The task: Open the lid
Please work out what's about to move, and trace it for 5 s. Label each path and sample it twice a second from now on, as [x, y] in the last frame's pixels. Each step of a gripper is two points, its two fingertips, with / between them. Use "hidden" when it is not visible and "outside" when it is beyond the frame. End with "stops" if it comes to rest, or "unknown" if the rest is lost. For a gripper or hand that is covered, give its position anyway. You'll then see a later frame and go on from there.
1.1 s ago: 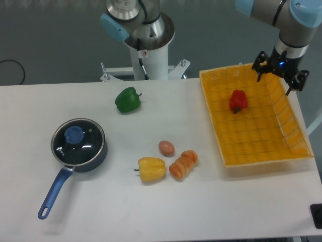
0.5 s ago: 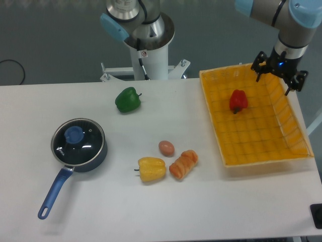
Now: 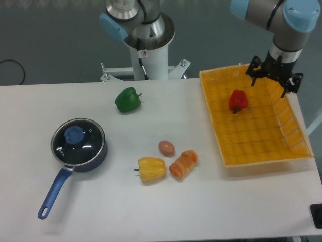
gripper: [279, 95]/[252, 84] [269, 106]/[240, 96] [236, 122]/[207, 112] [191, 134]/[162, 125] [134, 137]/[106, 130] [95, 134]/[69, 125] [89, 128]/[65, 118] [91, 134]/[67, 125] [90, 135]/[66, 125] [87, 138]/[63, 128] [87, 140]/[63, 130]

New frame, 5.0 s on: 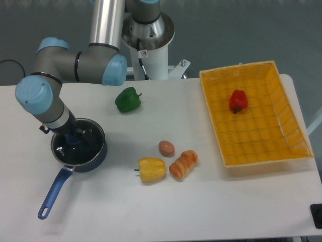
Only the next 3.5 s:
glass pot lid with blue knob: [78, 141] [78, 141] [77, 141] [76, 139] [81, 138] [98, 136] [138, 130] [173, 124]
gripper: [87, 140]/[63, 130] [86, 140]/[63, 131] [84, 140]/[67, 133] [81, 138]/[71, 134] [81, 137]/[71, 133] [102, 134]/[91, 130] [143, 129]/[131, 125] [185, 120]/[173, 116]

